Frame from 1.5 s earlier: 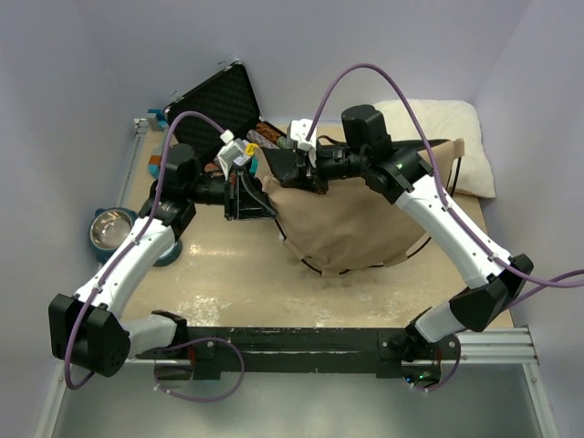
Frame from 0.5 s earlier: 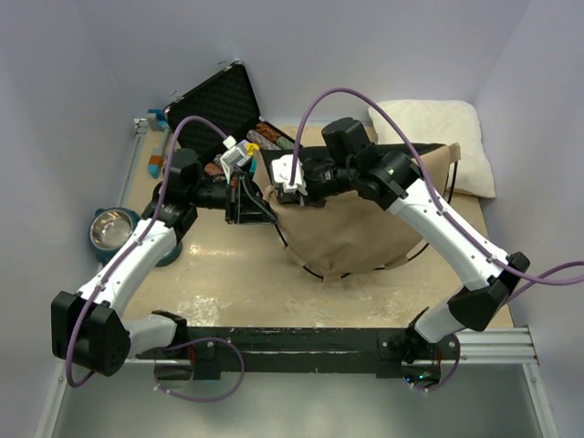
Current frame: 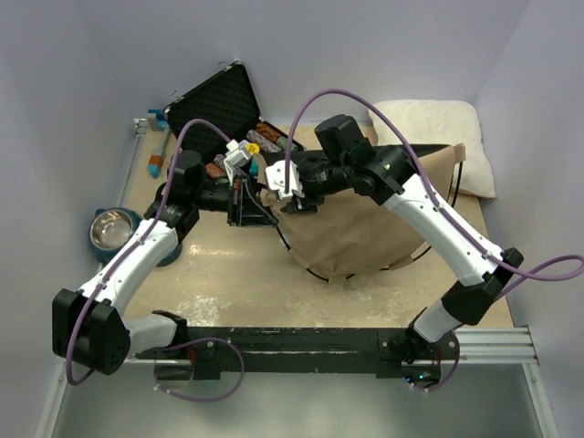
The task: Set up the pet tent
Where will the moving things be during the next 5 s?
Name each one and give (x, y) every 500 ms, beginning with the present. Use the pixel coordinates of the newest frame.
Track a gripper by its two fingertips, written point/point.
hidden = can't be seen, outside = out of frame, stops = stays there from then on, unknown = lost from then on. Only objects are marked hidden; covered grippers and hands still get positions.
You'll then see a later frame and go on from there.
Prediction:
robot's right gripper: (280, 210)/(276, 191) (273, 214)/(267, 180) (272, 215)/(266, 176) (289, 199)/(289, 164) (283, 192)/(283, 191) (279, 188)/(279, 188) (278, 190)/(278, 190) (279, 194)/(279, 194) (279, 200)/(279, 200) (280, 202)/(280, 202) (280, 207)/(280, 207)

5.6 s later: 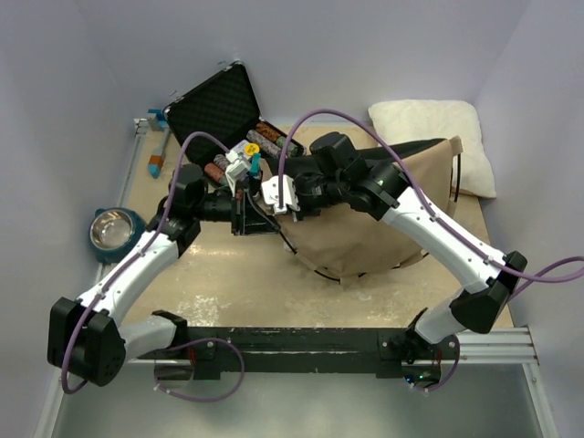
robot's left gripper: (279, 226)/(279, 226) (277, 228)/(277, 230) (283, 231)/(284, 235) (292, 237)/(292, 238) (296, 243)/(296, 243) (299, 242)/(299, 242) (300, 243)/(300, 243) (291, 226)/(291, 227) (266, 222)/(266, 222) (272, 161)/(272, 176) (282, 134)/(289, 151)
robot's right gripper: (278, 211)/(278, 211) (276, 213)/(276, 213) (279, 216)/(279, 216) (279, 213)/(279, 213) (284, 224)/(280, 208) (289, 229)/(285, 215) (293, 235)/(287, 220) (287, 178)/(299, 132) (405, 110)/(457, 82) (402, 147)/(449, 122) (411, 199)/(447, 179)

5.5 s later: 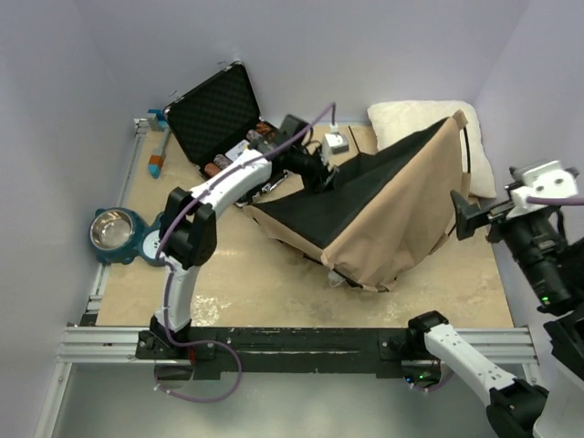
tan and black pet tent: (375, 208) (383, 228) (386, 229) (382, 226) (370, 215) (369, 213) (374, 219) (376, 223) (349, 209) (313, 189) (348, 211)
robot's left gripper: (331, 182)/(338, 198) (333, 150)/(345, 173) (334, 161)/(346, 173) (344, 185)/(344, 185) (313, 177)/(317, 183) (287, 149)/(303, 154) (311, 183)/(326, 192) (309, 168)/(325, 178) (334, 183)/(344, 186) (301, 171)/(301, 171) (296, 197)/(296, 197)
robot's right gripper: (452, 186)/(506, 164) (396, 206)/(421, 180) (420, 227)/(442, 204) (419, 224)/(445, 198) (402, 195)/(430, 165) (409, 231)/(430, 203) (411, 179)/(455, 150) (426, 194)/(468, 180) (441, 217)/(479, 204) (432, 195)/(476, 177) (392, 175)/(430, 150)

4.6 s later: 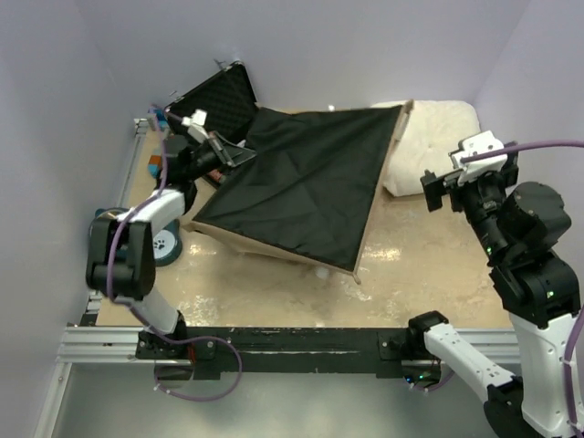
tan and black pet tent: (306, 185) (351, 223) (335, 236) (314, 224) (322, 216) (326, 179) (330, 181) (334, 183) (333, 183) (332, 183) (329, 174)
robot's left gripper: (259, 154)/(259, 154) (293, 201)/(293, 201) (284, 198)/(284, 198) (265, 189)/(265, 189) (262, 191)/(270, 187) (241, 210)/(259, 226) (243, 222)/(257, 247) (238, 188)/(253, 223) (195, 161)/(225, 206) (193, 103)/(229, 131) (194, 102)/(230, 131)
robot's right gripper: (426, 168)/(474, 148) (387, 190)/(422, 165) (370, 175)/(402, 147) (390, 187)/(427, 162) (396, 165)/(396, 165) (354, 93)/(377, 63) (355, 128)/(389, 97) (342, 186)/(369, 162) (373, 176)/(406, 169) (402, 222)/(424, 240) (386, 219)/(391, 226)

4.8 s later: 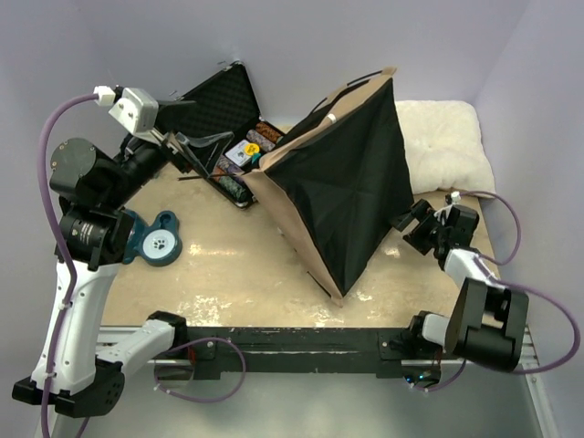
tan and black pet tent: (332, 183) (326, 164) (349, 148) (352, 144) (352, 142) (352, 143) (350, 146) (347, 149) stops
robot's left gripper: (195, 102)/(231, 130) (191, 113)/(227, 138) (190, 120)/(226, 140) (198, 132)/(230, 152) (216, 149)/(238, 170) (223, 157)/(239, 185) (232, 161)/(244, 189) (263, 175)/(268, 205) (314, 197)/(310, 224) (330, 202)/(325, 225) (341, 211)/(338, 223)
robot's right gripper: (388, 220)/(403, 236) (395, 195)/(395, 195) (410, 133)/(410, 133) (412, 101)/(439, 97) (378, 132)/(404, 101) (339, 190)/(345, 155) (327, 185)/(328, 164) (329, 172)/(329, 172) stops

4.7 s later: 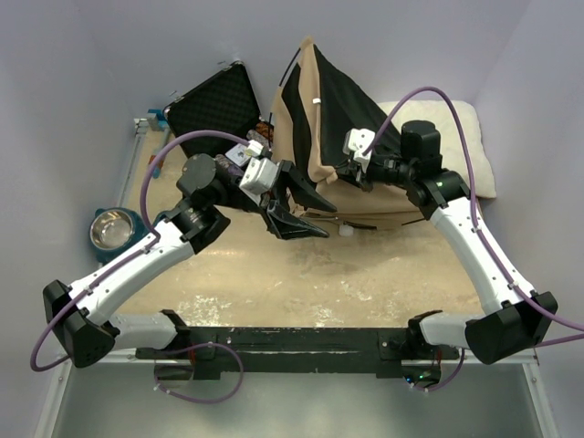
tan and black pet tent: (346, 151) (345, 152) (338, 149) (327, 142) (325, 141) (322, 141) (321, 142) (320, 143) (319, 144) (325, 144) (331, 141)
robot's left gripper: (336, 209)/(330, 231) (341, 212)/(340, 213) (338, 204)/(338, 204) (323, 204)/(323, 204) (319, 201)/(319, 201) (324, 202)/(324, 202) (325, 202)/(325, 202) (326, 203)/(326, 203) (327, 205)/(327, 205) (325, 206)/(326, 209) (309, 215)/(311, 219)
robot's right gripper: (329, 173)/(329, 173) (328, 176)/(328, 176) (323, 183)/(323, 183) (328, 178)/(328, 178) (329, 181)/(329, 181) (327, 181)/(327, 181) (327, 183)/(327, 183) (326, 187)/(326, 187) (325, 194)/(325, 194) (323, 198)/(323, 198) (320, 202)/(320, 202)

